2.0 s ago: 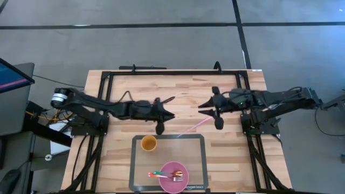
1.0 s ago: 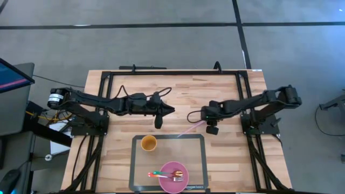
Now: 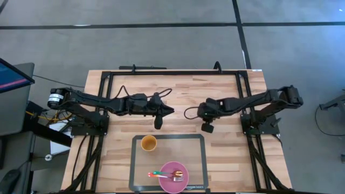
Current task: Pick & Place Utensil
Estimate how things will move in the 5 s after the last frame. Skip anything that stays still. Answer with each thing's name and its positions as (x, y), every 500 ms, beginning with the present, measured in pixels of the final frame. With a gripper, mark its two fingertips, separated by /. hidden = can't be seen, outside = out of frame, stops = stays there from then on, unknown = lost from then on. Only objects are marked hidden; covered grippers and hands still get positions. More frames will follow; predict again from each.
pink straw: (186, 116) (178, 108) (173, 107) (168, 106) (163, 105) (165, 100) (166, 98) (168, 106) (169, 113) stops
robot's left gripper: (174, 110)/(174, 112) (174, 118)/(174, 119) (165, 114)/(165, 116) (165, 109)/(165, 113) (167, 107)/(167, 112) (165, 106)/(166, 111) (160, 111)/(160, 115) (162, 110)/(162, 115) (161, 96)/(162, 101) (158, 106)/(159, 110) (152, 113)/(152, 116)
robot's right gripper: (202, 117)/(202, 117) (188, 113)/(188, 113) (178, 110)/(178, 110) (172, 111)/(172, 111) (169, 111)/(169, 111) (170, 107)/(170, 107) (177, 102)/(177, 102) (182, 108)/(182, 108) stops

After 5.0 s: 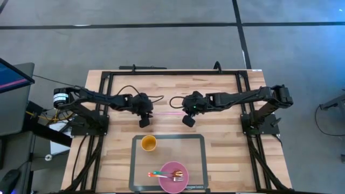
pink straw: (169, 113) (168, 113) (168, 113) (168, 113) (168, 112) (168, 107) (167, 107) (164, 113) (160, 120) (158, 123) (159, 123)
robot's left gripper: (152, 113)/(152, 116) (150, 116)/(151, 118) (152, 116)/(152, 116) (152, 112)/(152, 116) (152, 115)/(152, 115) (154, 109)/(154, 109) (147, 115)/(147, 115) (143, 127)/(143, 127) stops
robot's right gripper: (183, 110)/(183, 110) (182, 109)/(182, 109) (181, 109)/(181, 109) (181, 109)/(181, 109) (181, 109)/(181, 109) (184, 112)/(184, 112) (185, 120)/(185, 120) (175, 120)/(175, 119) (163, 128)/(163, 122) (163, 125)/(163, 117) (164, 126)/(164, 120)

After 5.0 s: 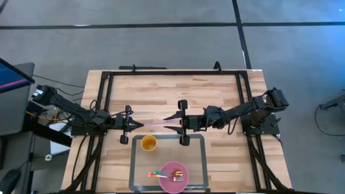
pink straw: (159, 123) (159, 123) (159, 124) (159, 131) (160, 134) (160, 136) stops
robot's left gripper: (144, 126)/(144, 126) (144, 125)/(144, 126) (144, 125)/(144, 126) (146, 123)/(145, 128) (146, 123)/(145, 128) (146, 123)/(145, 128) (145, 123)/(145, 127) (142, 110)/(143, 114) (130, 97)/(132, 101) (134, 108)/(134, 113) (133, 102)/(134, 106)
robot's right gripper: (164, 126)/(164, 120) (164, 123)/(164, 123) (163, 124)/(163, 124) (163, 127)/(163, 127) (163, 131)/(163, 131) (164, 133)/(163, 129) (168, 128)/(168, 124) (196, 105)/(196, 101) (213, 100)/(213, 97) (221, 101)/(222, 98) (223, 102)/(224, 99)

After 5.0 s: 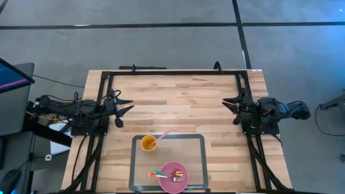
robot's left gripper: (133, 102)/(134, 106) (129, 102)/(130, 106) (134, 108)/(135, 112) stops
robot's right gripper: (223, 102)/(224, 99) (221, 105)/(222, 102) (220, 110)/(220, 107) (220, 111)/(220, 108) (218, 114)/(218, 111) (218, 120)/(217, 117) stops

